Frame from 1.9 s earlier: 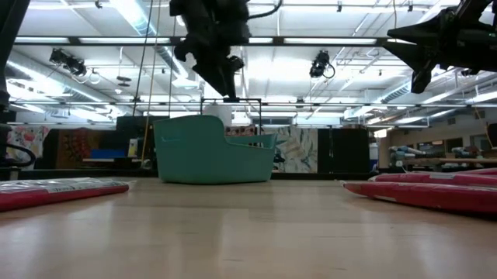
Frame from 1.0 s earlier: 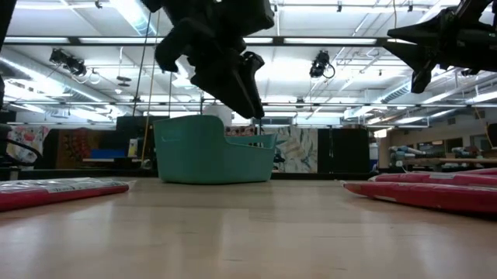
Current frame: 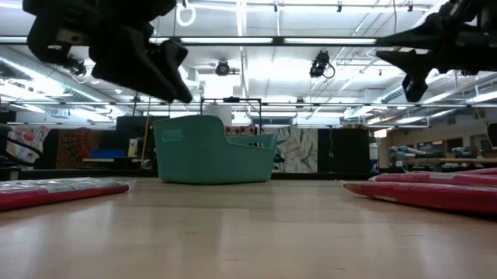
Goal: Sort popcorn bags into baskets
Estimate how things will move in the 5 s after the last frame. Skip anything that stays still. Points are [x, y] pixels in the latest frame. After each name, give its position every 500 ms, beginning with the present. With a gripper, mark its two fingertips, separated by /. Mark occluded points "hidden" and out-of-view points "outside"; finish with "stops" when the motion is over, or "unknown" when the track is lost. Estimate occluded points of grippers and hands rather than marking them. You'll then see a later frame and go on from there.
red popcorn bag: [480, 175] [480, 175] [480, 175] [480, 175] [480, 175] [475, 175] [431, 151] [343, 131] [243, 123] [221, 140] hidden
robot's left gripper: [191, 99]/[178, 99] [187, 41]/[175, 35] [183, 21]/[173, 15] [181, 33]/[170, 28] [180, 34]/[170, 29] [180, 37]/[169, 32] [179, 38]/[169, 34] [180, 44]/[171, 40] [146, 36]/[122, 26] [127, 32]/[97, 21] [129, 33]/[100, 22]
robot's right gripper: [379, 41]/[374, 54] [365, 90]/[367, 101] [415, 124]/[421, 126] [476, 152]/[483, 144] [469, 178]/[480, 163] [488, 186]/[492, 174] [455, 150]/[455, 148] [328, 100]/[327, 99] [241, 107]/[241, 105] [226, 131]/[223, 126] [243, 106]/[238, 92]

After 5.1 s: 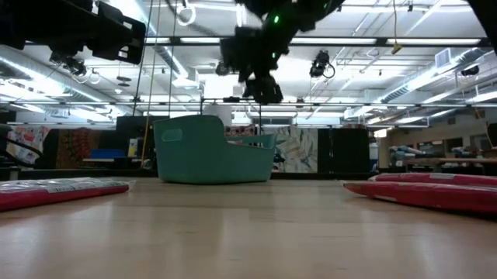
red popcorn bag: [444, 181] [444, 181] [444, 181] [444, 181] [444, 181] [444, 181] [443, 179] [439, 167] [434, 154] [370, 139] [291, 122]
robot's left gripper: [130, 33]/[100, 22] [139, 38]/[114, 29] [160, 51]/[143, 45] [169, 18]/[154, 16] [187, 14]/[179, 14] [189, 12]/[180, 12] [189, 12]/[180, 12] [189, 12]/[180, 12] [189, 12]/[180, 12] [188, 30]/[177, 23] [162, 8]/outside
robot's right gripper: [242, 96]/[240, 82] [261, 95]/[261, 84] [293, 115]/[296, 114] [341, 114]/[345, 116] [400, 109]/[409, 109] outside outside outside [457, 148]/[457, 148] [349, 96]/[349, 96] [275, 94]/[275, 94]

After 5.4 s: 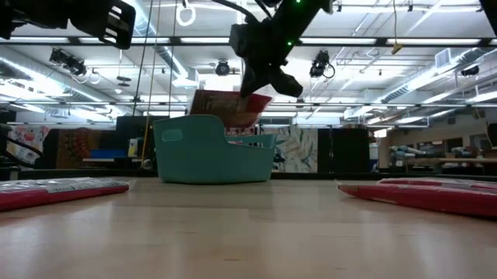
red popcorn bag: [228, 109] [226, 123] [235, 146] stops
red popcorn bag: [435, 199] [435, 199] [435, 199] [435, 199] [435, 199] [435, 199] [435, 199] [435, 199] [414, 198] [311, 192] [270, 190]
robot's left gripper: outside outside outside [141, 16]/[119, 9] [178, 26]/[172, 28] [191, 23]/[185, 23] [196, 28]/[191, 28] [196, 29]/[192, 29] [196, 30]/[191, 29] [195, 28]/[191, 27] [188, 33]/[176, 27]
robot's right gripper: [241, 96]/[241, 95] [230, 95]/[230, 93] [243, 94]/[242, 88] [250, 90]/[250, 84] [271, 102]/[272, 106] [334, 114]/[337, 116] [370, 138]/[379, 135] [431, 171]/[438, 162] [478, 190]/[464, 187] [301, 176]/[302, 179] [312, 127]/[307, 131]

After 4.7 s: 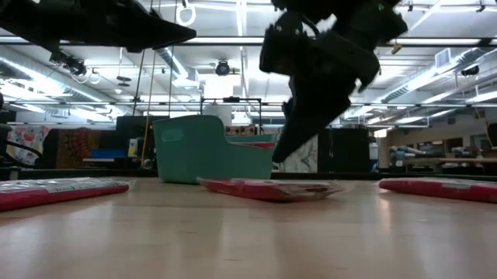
red popcorn bag: [270, 190] [270, 190] [270, 190] [270, 190] [270, 190] [270, 190] [274, 186] [267, 157] [259, 114] [259, 91] [255, 89]
robot's left gripper: [195, 32]/[190, 30] [189, 55]/[175, 48] [202, 93]/[192, 92] [211, 115]/[202, 117] [206, 160]/[196, 168] [232, 167]/[218, 182] [234, 191]/[222, 204] [226, 170]/[225, 172] [229, 119]/[228, 120] [240, 95]/[240, 96] [243, 77]/[244, 78]
robot's right gripper: [278, 154]/[275, 160] [328, 109]/[323, 111] [326, 103]/[321, 109] [296, 55]/[295, 61] [290, 42]/[292, 48] [290, 51]/[292, 57] [290, 49]/[291, 56] [291, 54]/[292, 60] [292, 54]/[292, 61] [291, 54]/[293, 61] [299, 49]/[301, 56]

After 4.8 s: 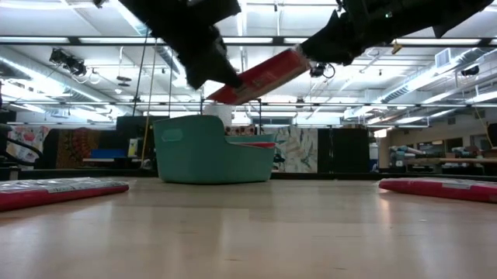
red popcorn bag: [259, 78] [247, 105] [235, 131] [231, 142] [228, 143] stops
red popcorn bag: [452, 190] [452, 190] [452, 190] [452, 190] [452, 190] [452, 190] [452, 190] [452, 190] [452, 190] [422, 190] [391, 191]
robot's left gripper: [241, 84]/[241, 85] [227, 103]/[228, 103] [216, 116]/[224, 118] [255, 133]/[259, 136] [245, 136]/[250, 141] [268, 114]/[272, 115] [252, 103]/[255, 102] [235, 87]/[235, 84] [209, 75]/[208, 72] [185, 64]/[183, 59] [185, 68]/[183, 64]
robot's right gripper: [295, 50]/[297, 57] [303, 56]/[304, 62] [303, 53]/[304, 60] [303, 47]/[302, 55] [303, 44]/[302, 53] [304, 47]/[303, 56] [294, 59]/[290, 71] [293, 143]/[297, 151] [312, 133]/[318, 137] [375, 140]/[379, 140] [445, 177]/[450, 172]

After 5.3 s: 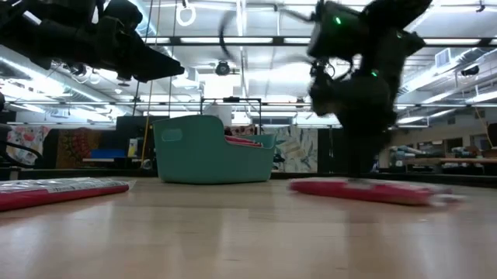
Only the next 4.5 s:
red popcorn bag: [373, 191] [326, 191] [326, 191] [326, 191] [326, 191] [327, 191] [324, 172] [289, 136] [249, 100] [234, 79]
robot's left gripper: [184, 70]/[182, 65] [181, 84]/[172, 81] [181, 121]/[171, 118] [209, 129]/[200, 128] [235, 145]/[229, 146] [234, 151]/[228, 153] [232, 144]/[223, 150] [240, 128]/[226, 142] [239, 128]/[232, 137] [237, 116]/[236, 116]
robot's right gripper: [350, 177]/[356, 182] [332, 140]/[334, 143] [372, 158]/[365, 158] [385, 175]/[363, 168] [396, 200]/[359, 177] [384, 221]/[359, 205] [350, 174]/[349, 174] [299, 103]/[299, 103] [251, 43]/[251, 43] [262, 29]/[261, 41]

